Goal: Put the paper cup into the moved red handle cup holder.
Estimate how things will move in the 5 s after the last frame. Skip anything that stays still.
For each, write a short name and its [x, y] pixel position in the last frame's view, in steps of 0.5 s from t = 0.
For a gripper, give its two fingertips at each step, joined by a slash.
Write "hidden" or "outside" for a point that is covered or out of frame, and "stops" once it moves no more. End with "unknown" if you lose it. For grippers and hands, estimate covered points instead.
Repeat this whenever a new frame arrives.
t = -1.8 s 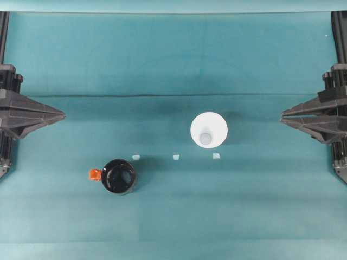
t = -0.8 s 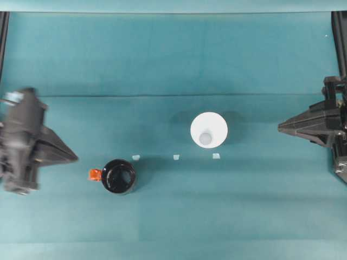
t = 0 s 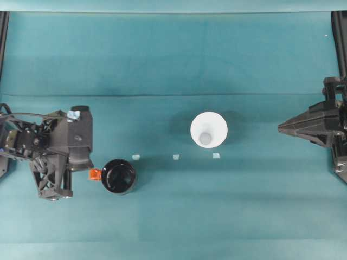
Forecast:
black cup holder with red handle: [117, 177] [117, 177] [117, 177] [117, 177] [117, 176] [117, 174] [126, 169] [146, 158] [165, 147] [173, 150] [174, 149]
robot's left gripper: [94, 166]/[94, 167] [94, 165]/[94, 175] [93, 155]/[94, 190] [101, 159]/[102, 193] [101, 160]/[102, 193] [103, 172]/[103, 181] [102, 166]/[102, 176] [101, 158]/[100, 169] [148, 141]/[147, 151] [157, 146]/[156, 155] [159, 147]/[159, 157]

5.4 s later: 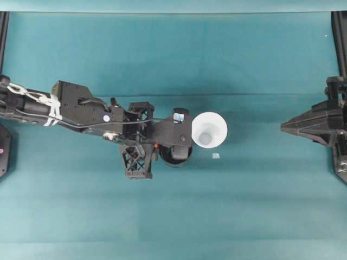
robot's left gripper: [159, 147]/[158, 156] [160, 147]/[159, 156] [161, 147]/[160, 156] [159, 148]/[158, 157] [158, 147]/[157, 157] [158, 136]/[154, 167] [138, 124]/[134, 159] [103, 120]/[98, 157] [101, 119]/[96, 156] [98, 120]/[93, 157] [98, 120]/[93, 157]
robot's right gripper: [284, 126]/[284, 126] [284, 126]/[284, 126] [284, 126]/[284, 126] [284, 126]/[284, 126] [284, 126]/[284, 126] [284, 127]/[284, 127] [284, 122]/[284, 122] [268, 110]/[268, 108] [230, 129]/[241, 92] [211, 122]/[226, 89] [207, 130]/[222, 100]

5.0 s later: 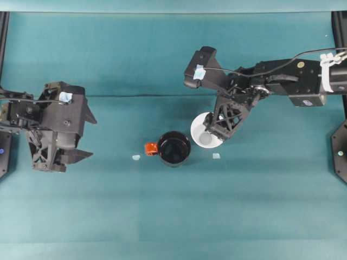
white paper cup: [209, 130] [208, 124] [208, 118] [208, 112] [176, 121] [175, 136] [173, 146] [171, 148] [174, 149] stops
robot's right gripper: [207, 130]/[222, 100] [215, 117]/[218, 114] [216, 119]/[216, 118] [213, 98]/[213, 98] [180, 104]/[180, 104] [178, 127]/[178, 127] [178, 133]/[178, 133] [175, 134]/[175, 134] [167, 148]/[180, 121] [166, 143]/[180, 110] [179, 135]/[188, 96]

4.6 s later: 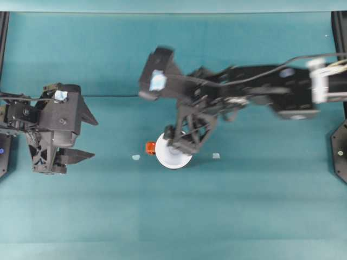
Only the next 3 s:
robot's right gripper: [166, 138]/[179, 103] [184, 136]/[193, 97] [194, 137]/[201, 97] [196, 140]/[202, 100] stops

